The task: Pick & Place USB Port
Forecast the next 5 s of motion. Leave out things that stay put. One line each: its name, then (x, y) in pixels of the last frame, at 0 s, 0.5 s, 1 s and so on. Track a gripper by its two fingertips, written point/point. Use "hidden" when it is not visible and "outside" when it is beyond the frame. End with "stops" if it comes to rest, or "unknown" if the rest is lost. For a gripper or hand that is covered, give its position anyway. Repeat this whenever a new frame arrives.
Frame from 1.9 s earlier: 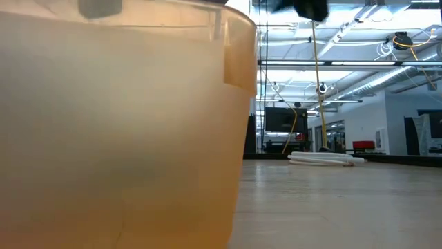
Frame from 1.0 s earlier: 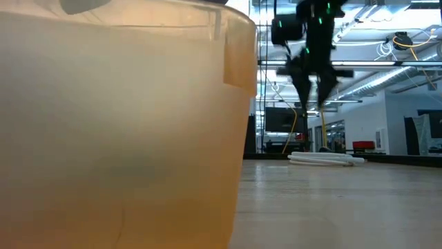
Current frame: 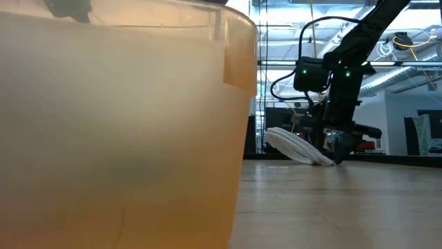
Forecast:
coiled white USB cable: (298, 147) (287, 141) (261, 100) (218, 10) hidden hidden hidden hidden hidden hidden hidden
right gripper: (318, 160)/(338, 164) (308, 151)/(319, 154) (283, 108)/(288, 110) (238, 18)/(243, 20) (231, 0)/(238, 2) (227, 2)/(233, 5) (224, 5)/(229, 9) (220, 7)/(224, 12) outside outside outside

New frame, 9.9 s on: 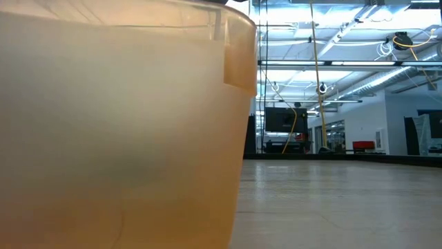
translucent orange plastic bin: (114, 126) (114, 126) (114, 126) (114, 126) (114, 126) (114, 126) (114, 126) (114, 126) (114, 126) (114, 126) (135, 137)
left gripper: outside outside outside outside outside outside outside (38, 66)/(48, 66) (30, 107)/(40, 107) (28, 142)/(38, 142) (64, 158)/(75, 156)

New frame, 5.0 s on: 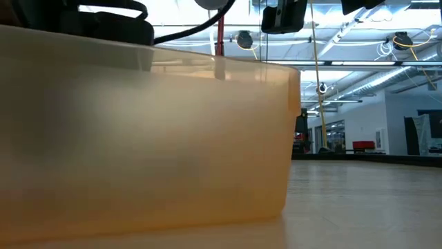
translucent orange plastic bin: (135, 137) (136, 138) (136, 138) (136, 138) (136, 138) (136, 138) (136, 138) (127, 136) (82, 129) (61, 127) (56, 130)
left gripper: (64, 158)/(75, 156) (69, 159)/(80, 158) (85, 158)/(96, 156) (106, 159)/(117, 158) (121, 161)/(133, 160) (127, 162)/(140, 161) (128, 154)/(146, 150) (107, 133)/(139, 124) (75, 122)/(101, 119) (59, 116)/(83, 116) (53, 115)/(77, 115)

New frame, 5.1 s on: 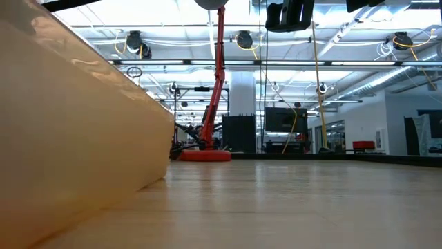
left gripper: (52, 114)/(76, 114) (48, 59)/(69, 59) outside (137, 7)/(141, 5) (122, 36)/(126, 33) (129, 34)/(132, 31) (131, 36)/(134, 33) (129, 34)/(132, 31) (128, 32)/(131, 29) (129, 36)/(132, 33) (114, 22)/(117, 19)
right gripper: outside outside outside (223, 24)/(224, 26) (278, 17)/(279, 20) (315, 13)/(316, 16) (344, 22)/(346, 25) (358, 20)/(360, 23) (353, 50)/(354, 54) (341, 61)/(342, 65) (336, 65)/(338, 68)

